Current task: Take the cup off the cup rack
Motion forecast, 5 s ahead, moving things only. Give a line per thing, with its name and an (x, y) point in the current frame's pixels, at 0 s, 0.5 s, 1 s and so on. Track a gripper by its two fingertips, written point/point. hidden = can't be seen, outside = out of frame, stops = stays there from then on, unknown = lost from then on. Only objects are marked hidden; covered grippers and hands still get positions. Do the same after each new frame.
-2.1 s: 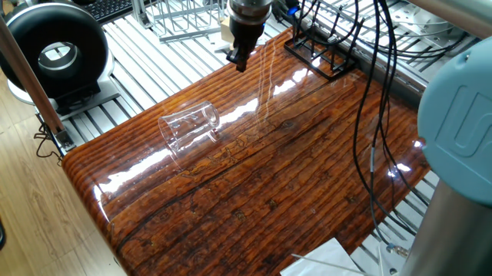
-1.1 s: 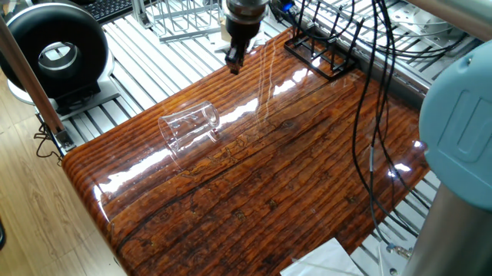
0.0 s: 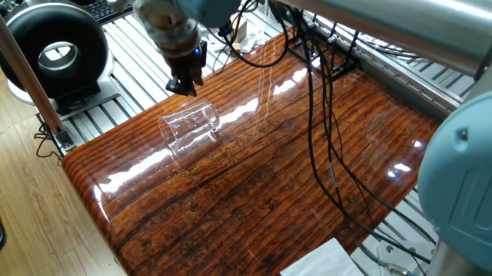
gripper: (192, 95)/(199, 84) (196, 95)/(201, 84) (192, 93)/(197, 81) (188, 91)/(191, 78) (177, 94)/(182, 81) (160, 105)/(166, 91) (152, 113)/(158, 99) (155, 112)/(161, 98) (154, 115)/(160, 101) (157, 119)/(163, 104) (159, 122)/(164, 107)

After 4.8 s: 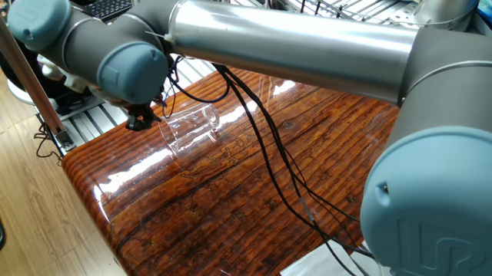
clear glass cup with handle: (188, 125) (188, 125) (190, 125) (191, 124) (191, 120) (192, 117) (193, 111) (193, 108) (192, 104) (192, 101) (193, 99)
gripper: (158, 120)/(164, 106) (160, 122)/(165, 107) (164, 120)/(169, 106) (167, 117)/(171, 103) (169, 113)/(172, 99) (172, 108)/(174, 93) (176, 100)/(178, 86) (181, 91)/(181, 77) (182, 85)/(182, 74) stops

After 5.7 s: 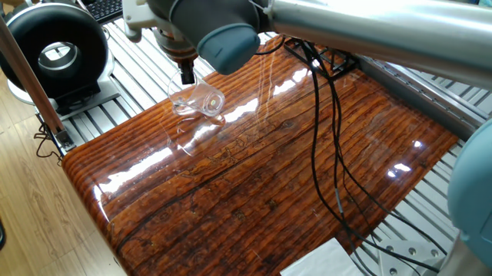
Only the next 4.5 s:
clear glass cup with handle: (194, 97) (194, 95) (195, 95) (196, 94) (197, 94) (199, 93) (203, 92) (209, 92) (216, 93) (217, 93)
gripper: (189, 76)/(188, 64) (189, 73)/(187, 61) (190, 74)/(188, 62) (193, 75)/(191, 64) (197, 76)/(195, 64) (199, 76)/(196, 65) (204, 77)/(201, 65) (209, 75)/(204, 64) (210, 74)/(204, 63) (202, 72)/(196, 60)

